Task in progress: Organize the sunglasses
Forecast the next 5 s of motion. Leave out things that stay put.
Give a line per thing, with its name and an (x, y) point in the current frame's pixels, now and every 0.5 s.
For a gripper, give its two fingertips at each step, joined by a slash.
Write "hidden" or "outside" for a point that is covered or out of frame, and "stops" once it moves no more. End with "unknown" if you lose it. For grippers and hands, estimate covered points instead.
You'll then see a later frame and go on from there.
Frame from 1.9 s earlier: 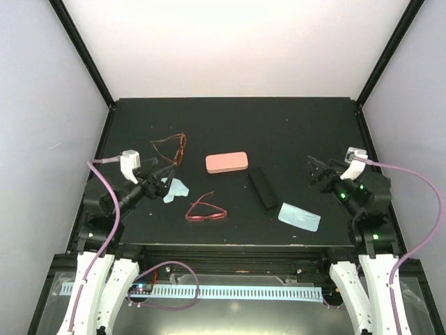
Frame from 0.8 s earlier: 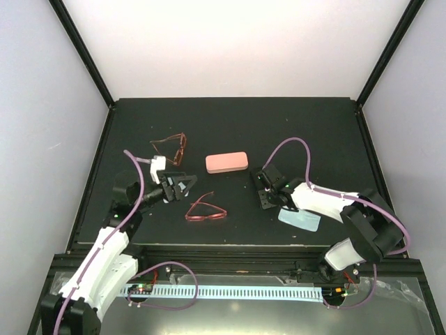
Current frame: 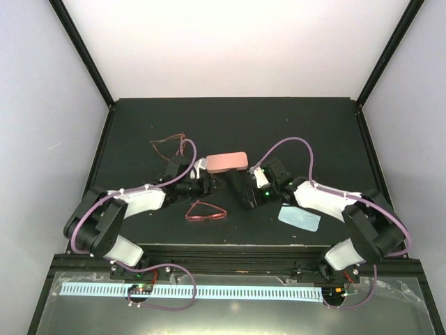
black glasses case: (241, 189) (239, 192) (241, 192) (243, 199) (247, 199) (247, 200) (248, 200) (246, 201) (243, 200) (246, 200) (247, 201)
robot's left gripper: (217, 190)/(226, 185) (221, 190)/(228, 187) (225, 188)/(232, 184) (232, 188)/(241, 185) (230, 190)/(239, 189) (228, 189)/(237, 189) (229, 188)/(238, 188) (230, 189)/(240, 188) (228, 189)/(237, 189) (228, 186)/(236, 187) (226, 184)/(238, 186)
robot's right gripper: (241, 199)/(251, 197) (240, 204)/(249, 202) (240, 203)/(249, 201) (236, 203)/(248, 200) (240, 196)/(253, 193) (242, 195)/(256, 191) (240, 202)/(253, 197) (240, 201)/(250, 198) (237, 199)/(249, 196) (248, 191)/(260, 189) (255, 191)/(267, 189)

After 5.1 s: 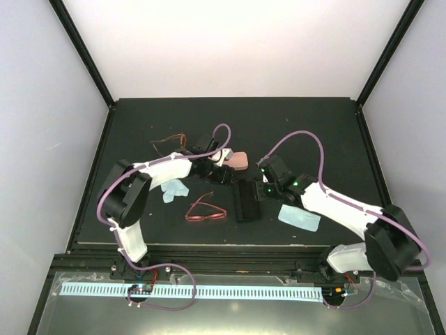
black glasses case: (247, 201) (249, 200) (252, 189) (256, 178) stops
light blue cleaning cloth: (299, 217) (299, 217) (299, 217) (299, 217) (299, 217) (298, 218) (292, 218) (259, 212) (252, 214) stops
robot's left gripper: (225, 180)/(238, 182) (201, 176)/(216, 177) (197, 183)/(212, 184) (198, 185)/(213, 186) (198, 183)/(213, 184) (201, 182)/(215, 183) (201, 184)/(215, 185) (205, 187)/(218, 188) (210, 192)/(222, 193) (218, 200)/(229, 200) (227, 215)/(235, 216)
robot's right gripper: (252, 189)/(264, 187) (228, 215)/(232, 213) (240, 209)/(249, 208) (246, 193)/(262, 193) (254, 190)/(268, 190) (278, 215)/(287, 216) (278, 215)/(278, 215) (249, 206)/(249, 206) (241, 213)/(242, 213) (238, 213)/(238, 213) (243, 211)/(243, 211)

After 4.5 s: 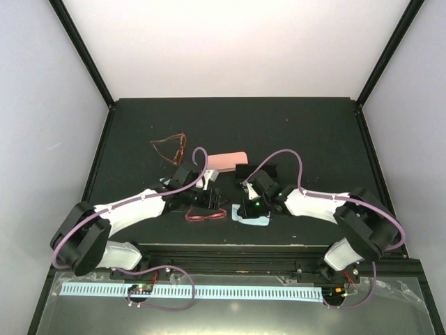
red sunglasses: (206, 210) (203, 209) (200, 207) (198, 206) stops
robot's left gripper: (218, 200)/(229, 201) (227, 216)/(235, 216) (212, 213)/(222, 214) (222, 211)/(230, 211) (226, 207)/(232, 207) (233, 215)/(238, 215) (233, 214)/(238, 214) (240, 207)/(244, 207) (234, 207)/(240, 207) (229, 207)/(238, 209) (233, 211)/(240, 211)
robot's right gripper: (238, 213)/(238, 213) (243, 211)/(243, 211) (244, 212)/(244, 212) (238, 206)/(238, 206) (244, 207)/(247, 207) (258, 219)/(258, 219) (270, 214)/(271, 214) (260, 209)/(261, 209) (276, 207)/(279, 207) (268, 210)/(276, 211) (267, 211)/(268, 211)

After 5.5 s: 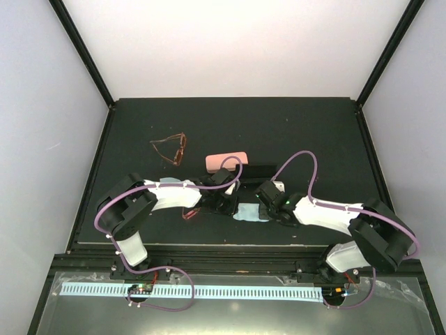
light blue cleaning cloth: (252, 212) (251, 203) (255, 180) (256, 177) stops
robot's left gripper: (236, 211)/(237, 211) (238, 199)/(238, 200) (242, 176)/(242, 176) (241, 174)/(242, 174) (241, 173)/(241, 173) (238, 174)/(242, 174) (240, 170)/(250, 171) (253, 172)/(264, 178) (254, 178)/(264, 185) (252, 178)/(263, 186) (244, 180)/(255, 190)
robot's right gripper: (267, 210)/(267, 210) (264, 197)/(264, 197) (270, 174)/(270, 174) (272, 171)/(272, 171) (271, 170)/(271, 170) (271, 170)/(273, 170) (276, 164)/(283, 165) (284, 175)/(291, 176) (284, 177)/(291, 179) stops

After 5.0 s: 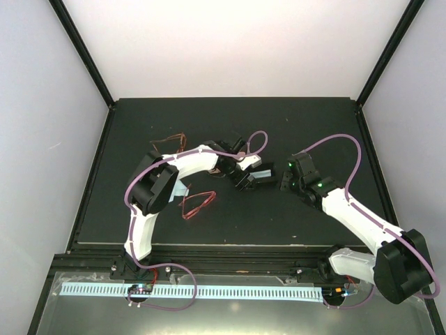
black glasses case: (254, 174) (254, 175) (252, 175) (252, 176) (250, 177) (249, 177) (249, 178) (249, 178) (251, 183) (256, 191) (257, 193)
light blue cleaning cloth: (253, 176) (252, 176) (251, 176) (250, 176) (249, 177) (248, 177) (247, 178) (247, 178) (250, 182) (256, 191) (257, 193)
robot's left gripper: (244, 180)/(254, 190) (244, 181)/(254, 191) (242, 181)/(252, 193) (236, 179)/(248, 191) (238, 186)/(247, 198) (237, 188)/(247, 199) (236, 173)/(249, 184) (199, 177)/(216, 180) (179, 182)/(196, 181) (174, 189)/(192, 187) (175, 195)/(186, 194)
robot's right gripper: (283, 179)/(290, 180) (283, 179)/(290, 180) (283, 179)/(290, 180) (282, 179)/(289, 181) (282, 179)/(289, 181) (282, 179)/(289, 180) (271, 172)/(281, 174) (263, 171)/(276, 172) (268, 179)/(281, 180) (269, 201)/(287, 203) (266, 198)/(285, 200)

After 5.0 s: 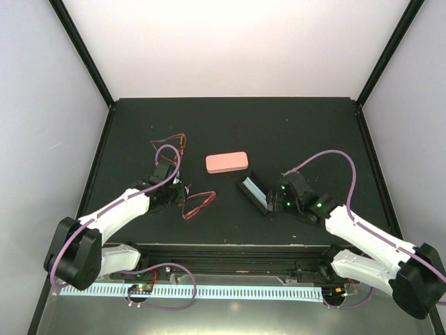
red sunglasses: (197, 203) (197, 202) (197, 191) (199, 180) (199, 180) (202, 174) (210, 161) (230, 140) (230, 141) (231, 144) (235, 153)
robot's left gripper: (175, 195)/(186, 194) (182, 199)/(183, 199) (183, 187)/(184, 187) (185, 177)/(186, 177) (186, 174)/(187, 174) (185, 172)/(186, 172) (171, 127)/(192, 131) (211, 129)/(225, 132) (234, 135)/(236, 145) (230, 133)/(231, 146) (217, 112)/(226, 123)
robot's right gripper: (267, 198)/(285, 200) (240, 194)/(252, 189) (216, 195)/(218, 178) (205, 190)/(202, 179) (204, 190)/(204, 189) (203, 187)/(203, 187) (216, 174)/(216, 173) (231, 156)/(232, 156) (229, 152)/(230, 151) (237, 149)/(237, 149) (238, 161)/(239, 161)

